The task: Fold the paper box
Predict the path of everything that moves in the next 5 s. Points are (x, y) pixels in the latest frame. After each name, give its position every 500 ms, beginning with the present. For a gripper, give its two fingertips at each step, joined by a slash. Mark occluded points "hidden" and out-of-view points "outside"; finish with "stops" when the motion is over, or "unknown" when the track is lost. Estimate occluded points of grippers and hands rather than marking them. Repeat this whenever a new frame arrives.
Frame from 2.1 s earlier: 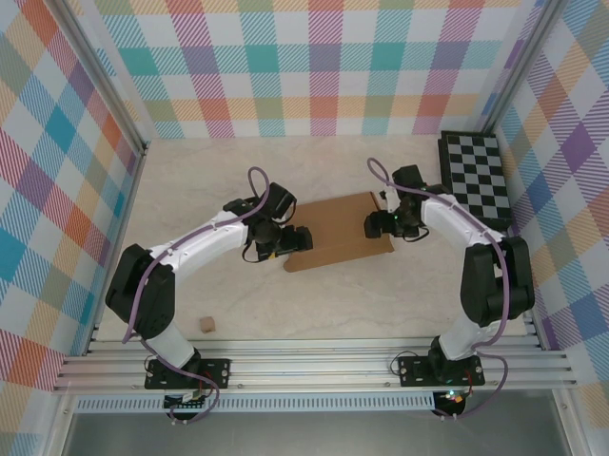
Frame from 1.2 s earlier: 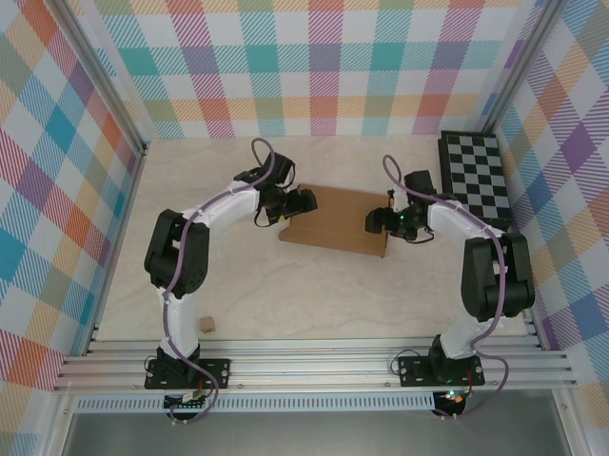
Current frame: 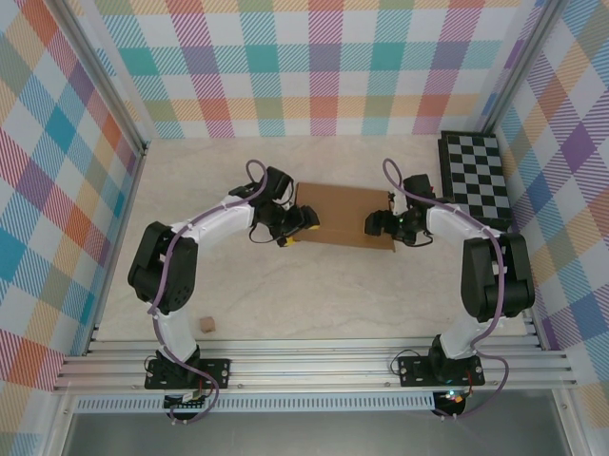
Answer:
brown cardboard box: (344, 217) (342, 219) (343, 220) (343, 220) (343, 220) (343, 220) (343, 220) (340, 223) (339, 225) stops
robot's left gripper: (299, 240)/(317, 228) (284, 236)/(307, 231) (276, 242)/(298, 240) (276, 244)/(300, 241) (271, 250)/(296, 251) (282, 237)/(309, 239) (294, 242)/(318, 242) (282, 242)/(308, 245) (262, 255)/(286, 261) (270, 239)/(297, 244) (287, 233)/(314, 235)
robot's right gripper: (367, 231)/(389, 236) (365, 233)/(388, 238) (371, 234)/(395, 237) (370, 237)/(393, 241) (373, 247)/(397, 251) (371, 242)/(395, 247) (369, 242)/(392, 246) (372, 242)/(395, 245) (371, 242)/(394, 245) (369, 241)/(391, 245) (364, 239)/(385, 244)

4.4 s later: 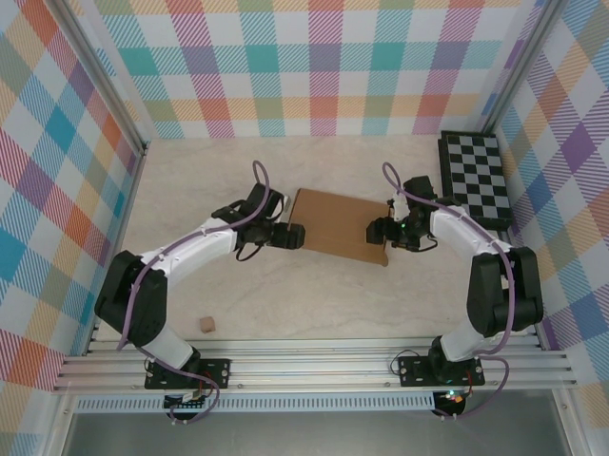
brown cardboard box: (339, 225) (335, 226) (332, 228) (328, 229) (324, 232) (323, 233) (323, 233) (322, 230) (323, 228) (322, 225) (330, 219)
robot's left gripper: (271, 233)/(298, 237) (285, 235)/(311, 239) (279, 241)/(308, 245) (271, 246)/(300, 250) (254, 245)/(286, 247) (251, 260)/(278, 260) (261, 257)/(282, 257) (257, 251)/(280, 254) (258, 248)/(279, 251) (257, 248)/(280, 252) (264, 232)/(287, 236)
robot's right gripper: (369, 241)/(391, 245) (365, 241)/(386, 246) (363, 229)/(384, 233) (367, 236)/(390, 240) (364, 252)/(385, 256) (356, 260)/(376, 265) (353, 261)/(370, 266) (350, 258)/(365, 263) (350, 256)/(363, 261) (354, 247)/(369, 249) (358, 216)/(375, 217)

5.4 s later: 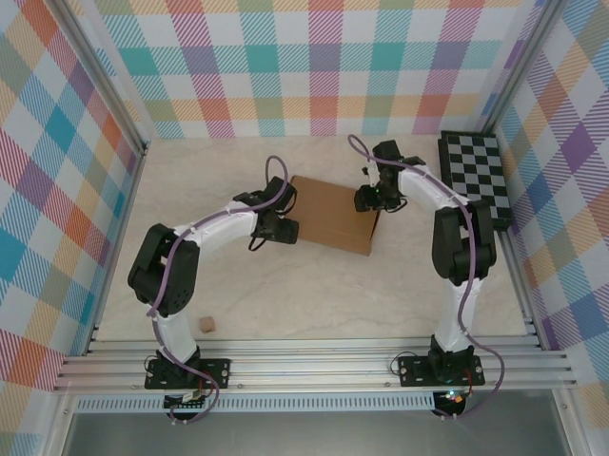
brown cardboard box: (332, 216) (333, 213) (333, 211) (333, 211) (328, 206) stops
robot's left gripper: (266, 231)/(289, 235) (267, 226)/(289, 230) (265, 224)/(290, 227) (270, 196)/(294, 193) (277, 206)/(301, 199) (262, 213)/(288, 205) (265, 229)/(292, 225) (274, 226)/(298, 223) (276, 227)/(298, 225) (275, 215)/(298, 213) (281, 220)/(304, 219)
robot's right gripper: (361, 208)/(376, 206) (362, 206)/(378, 205) (365, 226)/(383, 231) (362, 228)/(379, 235) (357, 201)/(372, 207) (367, 202)/(384, 208) (366, 226)/(382, 233) (363, 224)/(375, 229) stops

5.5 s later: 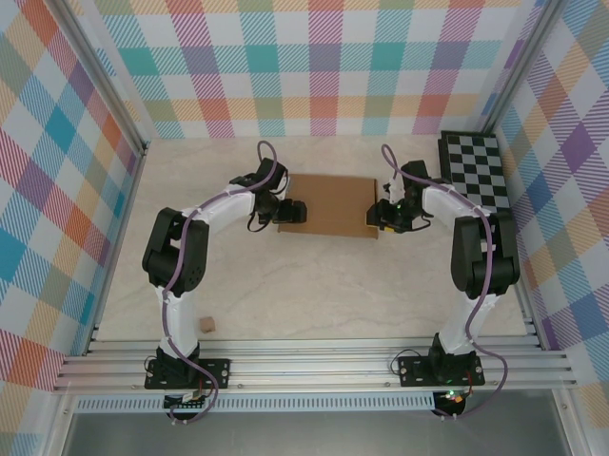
robot's right gripper: (368, 224)/(380, 228) (363, 224)/(375, 229) (364, 230)/(377, 235) (361, 226)/(373, 232) (362, 230)/(372, 232) (366, 227)/(378, 227) (365, 234)/(377, 237) (361, 234)/(370, 237) (364, 223)/(374, 225) (364, 229)/(373, 232) (363, 228)/(370, 231)

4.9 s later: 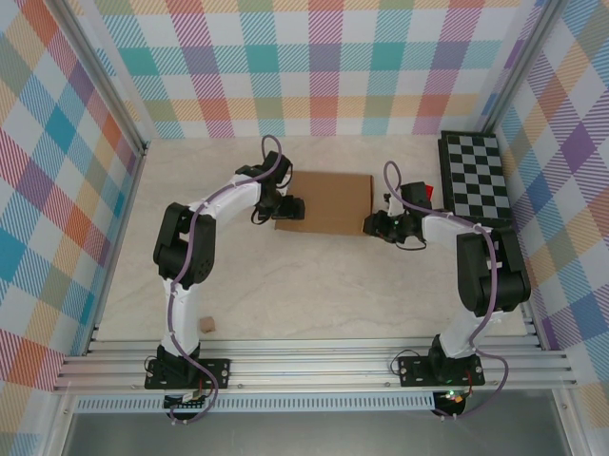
robot's left gripper: (274, 217)/(297, 217) (266, 211)/(291, 210) (266, 171)/(291, 169) (272, 179)/(293, 176) (269, 187)/(290, 182) (267, 190)/(288, 185) (267, 190)/(288, 185) (267, 191)/(288, 186) (268, 191)/(288, 186) stops
robot's right gripper: (363, 229)/(371, 232) (364, 225)/(371, 227) (364, 225)/(372, 227) (363, 222)/(371, 224) (363, 219)/(371, 222) (365, 216)/(375, 220) (369, 218)/(376, 221) (371, 220)/(375, 223) (370, 210)/(374, 213) (365, 206)/(368, 209) (359, 207)/(362, 211)

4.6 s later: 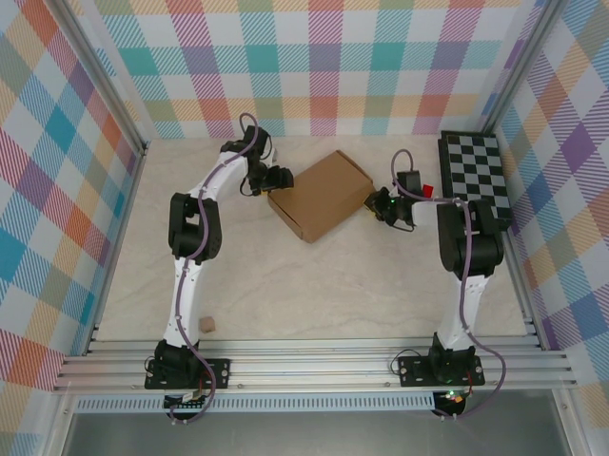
robot's left gripper: (272, 193)/(291, 189) (271, 195)/(290, 189) (271, 196)/(290, 189) (272, 198)/(290, 192) (269, 201)/(288, 194) (269, 202)/(287, 194) (269, 202)/(286, 194) (265, 199)/(283, 191) (264, 202)/(282, 193) (255, 205)/(275, 198) (262, 149)/(280, 143)
robot's right gripper: (363, 204)/(366, 207) (356, 210)/(359, 213) (332, 226)/(335, 229) (316, 234)/(318, 236) (311, 235)/(313, 238) (308, 245)/(311, 247) (302, 239)/(304, 241) (294, 239)/(296, 240) (300, 238)/(302, 240) (337, 218)/(340, 220) (375, 180)/(377, 182)

